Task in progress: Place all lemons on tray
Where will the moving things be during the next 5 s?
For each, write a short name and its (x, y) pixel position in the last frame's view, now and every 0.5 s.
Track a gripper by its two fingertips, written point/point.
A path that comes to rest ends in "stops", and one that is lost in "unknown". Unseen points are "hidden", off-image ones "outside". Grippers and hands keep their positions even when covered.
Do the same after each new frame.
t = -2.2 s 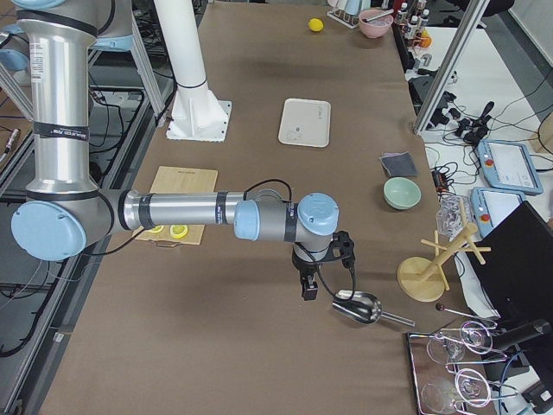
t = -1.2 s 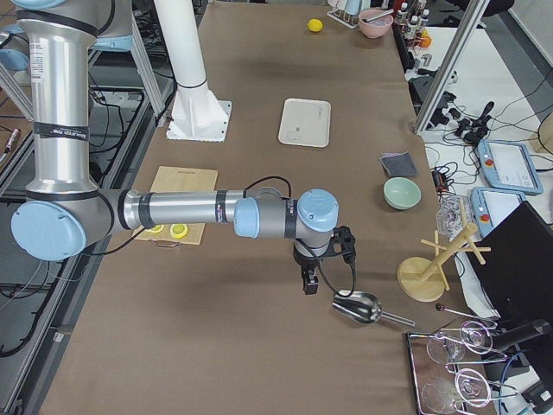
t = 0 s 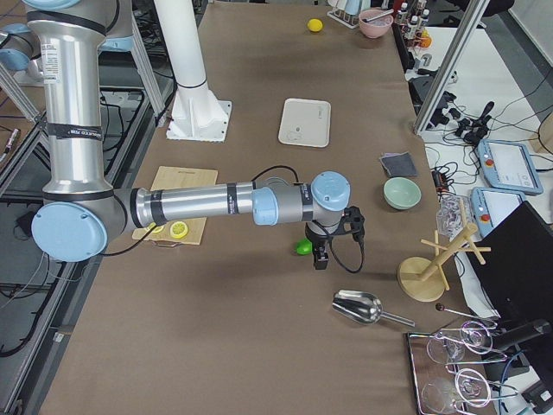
yellow lemon: (315, 25) (315, 25) (315, 25) (316, 25) (316, 25) (317, 24) (321, 21) (328, 19) (336, 20) (341, 27) (340, 39)
left gripper: (321, 269)/(321, 263) (321, 268)/(321, 262) (321, 268)/(321, 261) (322, 266)/(322, 260) (322, 264)/(322, 258) (323, 261)/(323, 255) (324, 255)/(324, 249) (326, 253)/(325, 246) (325, 264)/(324, 256) (326, 264)/(325, 255) (326, 256)/(325, 245)
right gripper: outside outside (314, 21)/(314, 15) (315, 22)/(315, 16) (315, 25)/(315, 18) (315, 28)/(315, 20) (319, 26)/(319, 19) (326, 23)/(326, 15) (334, 24)/(334, 17) (339, 31)/(339, 23) (338, 43)/(338, 35)

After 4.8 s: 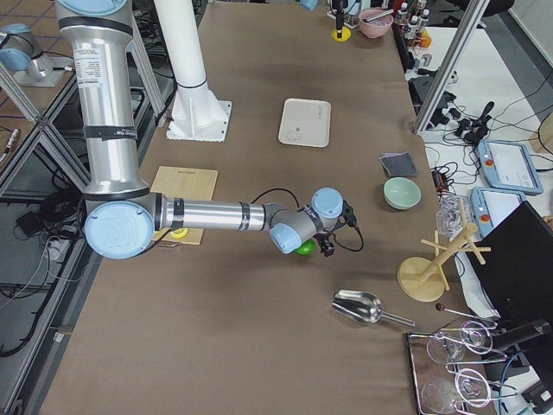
yellow lemon: (341, 35) (337, 47) (332, 59) (326, 71) (320, 83) (313, 95) (310, 100) (310, 102) stops
green lime: (304, 246) (304, 246) (304, 246) hidden hidden hidden hidden hidden (297, 126) stops
left gripper: (328, 256)/(327, 246) (323, 256)/(321, 245) (317, 256)/(315, 243) (318, 237)/(316, 225) (324, 200)/(323, 189) (330, 164)/(329, 154) (324, 149)/(323, 140) (314, 140)/(314, 131) (303, 132)/(304, 122) (304, 127)/(305, 118) (309, 123)/(309, 116)
right gripper: (340, 38)/(340, 30) (335, 51)/(335, 42) (331, 63)/(331, 55) (325, 75)/(325, 67) (318, 87)/(318, 79) (311, 99)/(311, 91) (314, 97)/(314, 89) (319, 91)/(319, 84) (324, 85)/(324, 78) (328, 77)/(328, 71) (331, 68)/(331, 63)

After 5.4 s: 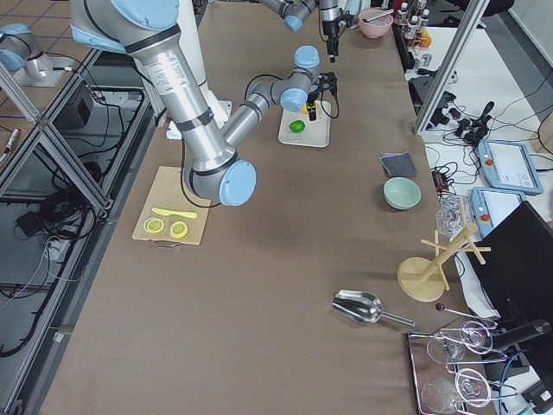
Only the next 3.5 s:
left gripper: (313, 120)/(313, 114) (327, 152)/(326, 147) (325, 197)/(325, 192) (315, 250)/(315, 244) (306, 295)/(306, 289) (304, 294)/(304, 288) (301, 294)/(301, 288) (299, 294)/(299, 288)
right gripper: (333, 62)/(333, 57) (332, 48)/(332, 44) outside outside outside outside outside outside

